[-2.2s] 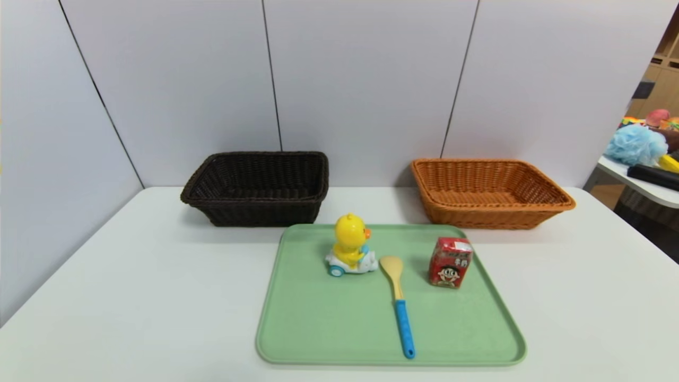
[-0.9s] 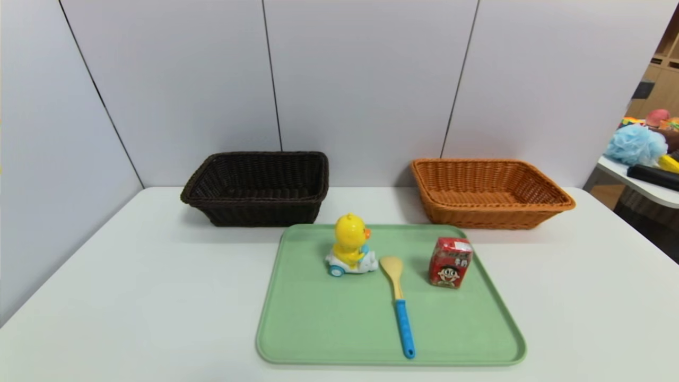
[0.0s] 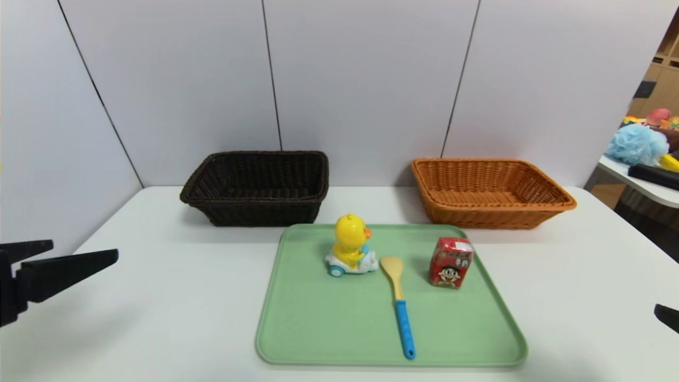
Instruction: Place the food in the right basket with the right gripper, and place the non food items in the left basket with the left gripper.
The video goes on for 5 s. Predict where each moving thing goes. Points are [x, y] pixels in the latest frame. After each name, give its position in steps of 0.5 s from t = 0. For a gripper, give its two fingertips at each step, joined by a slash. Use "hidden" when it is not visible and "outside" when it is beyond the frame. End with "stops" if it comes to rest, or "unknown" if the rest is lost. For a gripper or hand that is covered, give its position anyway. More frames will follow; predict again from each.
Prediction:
robot's left gripper: [38, 259]/[105, 264] [159, 232]/[211, 249] [271, 247]/[318, 275] [321, 261]/[376, 284] [329, 252]/[384, 272] [333, 242]/[389, 257] [324, 246]/[377, 259] [326, 241]/[377, 252] [325, 238]/[375, 248] [326, 233]/[374, 242] [340, 235]/[364, 239]
robot's right gripper: [665, 317]/outside [609, 305]/[657, 281] [600, 319]/[643, 292] [603, 324]/[647, 298] [598, 326]/[641, 300] [596, 330]/[638, 304] [597, 335]/[640, 307] [595, 341]/[635, 310] stops

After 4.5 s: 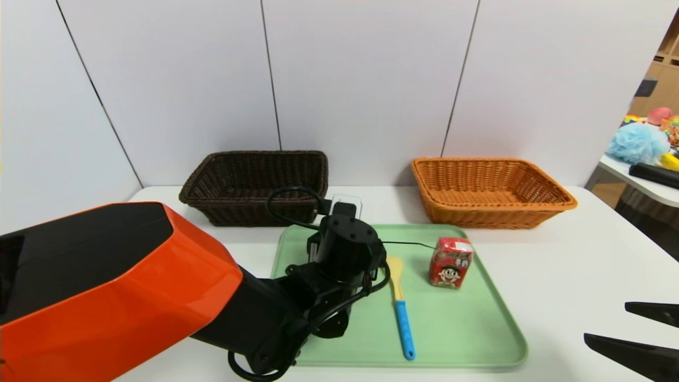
yellow duck toy: hidden hidden hidden [345, 225] [324, 191] [273, 155] [246, 143] [252, 140] [257, 151] [259, 159] [260, 165]
robot's left gripper: [326, 232]/[375, 241] [340, 235]/[363, 239] [340, 235]/[362, 239] [337, 219]/[360, 223] [321, 186]/[346, 190] [274, 156]/[299, 159] [244, 146]/[265, 148] [253, 139]/[272, 142] [258, 147]/[275, 150] [258, 160]/[274, 164] [259, 169]/[274, 173]
robot's right gripper: [594, 345]/[634, 313] [594, 344]/[634, 313] [593, 344]/[633, 312] [591, 345]/[630, 312] [591, 345]/[629, 311] [594, 352]/[632, 316] [594, 351]/[632, 315] [588, 349]/[624, 312] [584, 349]/[621, 312] [583, 356]/[620, 318] [583, 358]/[620, 320]

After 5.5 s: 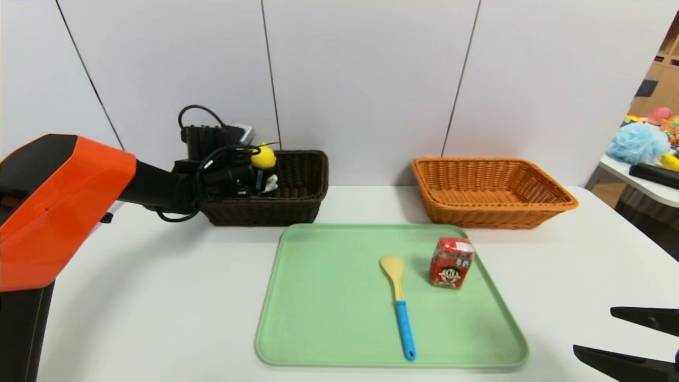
robot's left gripper: [260, 170]/[273, 174] [262, 169]/[268, 171] [254, 163]/[262, 165] [247, 159]/[271, 165] [233, 138]/[267, 147] [257, 167]/[296, 182] [315, 226]/[367, 251] [339, 250]/[395, 278] [348, 257]/[405, 277] [344, 272]/[402, 289] [350, 286]/[410, 300]
robot's right gripper: [583, 356]/[619, 318] [583, 355]/[620, 317] [584, 357]/[620, 318] [591, 362]/[626, 320] [596, 362]/[631, 319] [597, 359]/[632, 316] [597, 359]/[632, 316] [596, 361]/[631, 319] [595, 366]/[631, 325] [595, 369]/[631, 327] [597, 373]/[632, 330]

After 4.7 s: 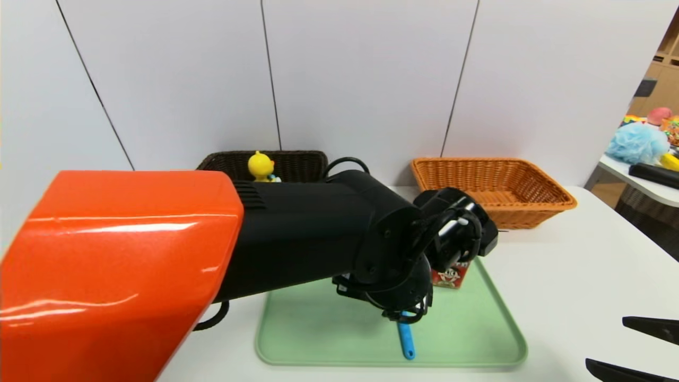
wooden spatula with blue handle: [400, 303] [400, 303] [400, 303] [400, 303] [400, 303] [392, 299] [384, 296] [339, 243] [288, 183] [267, 163] [256, 153]
robot's left gripper: [345, 278]/[404, 293] [353, 287]/[413, 300] [358, 290]/[415, 301] [359, 290]/[416, 301] [369, 291]/[404, 298] [385, 294]/[387, 295] [380, 286]/[382, 286] [332, 227]/[333, 227] [281, 178]/[283, 178] [262, 160]/[264, 160] [258, 151]/[259, 152]
robot's right gripper: [595, 370]/[631, 328] [597, 374]/[633, 331] [598, 379]/[634, 335] [599, 380]/[634, 336] [599, 379]/[635, 335] [601, 380]/[637, 335] [605, 381]/[640, 337] outside/[645, 338] outside/[644, 338] outside/[643, 345] outside/[647, 348]

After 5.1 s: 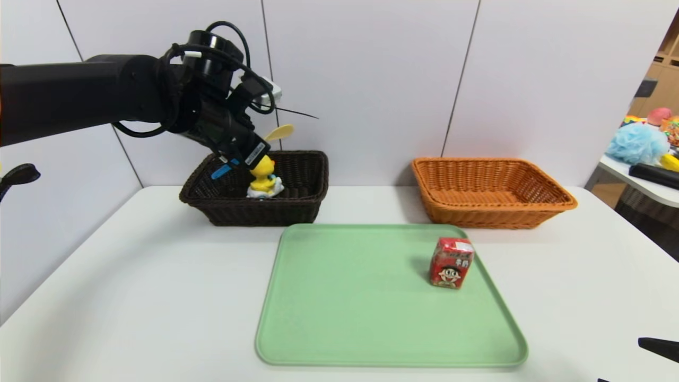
wooden spatula with blue handle: [254, 151] [250, 156] [254, 163] [258, 171] [262, 177] hidden hidden hidden hidden hidden hidden
robot's left gripper: [256, 151]/[257, 152] [253, 158]/[254, 159] [263, 172]/[263, 174] [266, 177]/[267, 178] [266, 177]/[268, 184] [266, 165]/[275, 189] [263, 130]/[289, 156] [266, 153]/[312, 158] [264, 207]/[320, 209] [253, 245]/[315, 251] [272, 252]/[323, 284]
robot's right gripper: outside/[647, 349] outside/[647, 349] outside/[646, 352] outside/[648, 350] outside/[649, 349] outside/[652, 353] outside/[654, 347] outside/[656, 342] [616, 378]/[657, 337] [610, 362]/[651, 325] [574, 314]/[617, 289]

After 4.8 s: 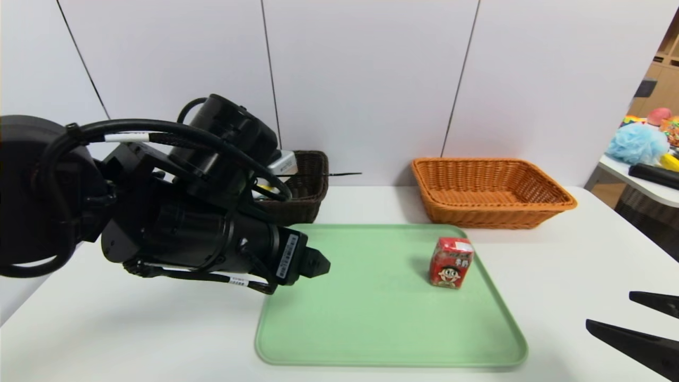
red milk carton: [451, 262] [451, 262] [451, 262] [451, 262] [451, 262] [451, 262] [453, 261] [454, 259] [457, 247] [480, 203] [493, 167]
robot's left gripper: [264, 249]/[321, 269] [280, 250]/[325, 292] [286, 245]/[330, 285] [291, 242]/[334, 281] [293, 242]/[336, 279] [293, 243]/[335, 278] [293, 244]/[335, 279] [293, 244]/[335, 279] [292, 243]/[335, 278] [291, 240]/[334, 275] [290, 238]/[333, 273]
robot's right gripper: [593, 329]/[635, 302] [551, 303]/[591, 276] [493, 290]/[529, 260] [477, 287]/[514, 255] [449, 272]/[488, 245] [425, 271]/[464, 248] [427, 269]/[459, 252] [441, 262]/[449, 258] [444, 247]/[452, 243] [465, 201]/[474, 199] [483, 161]/[493, 159]

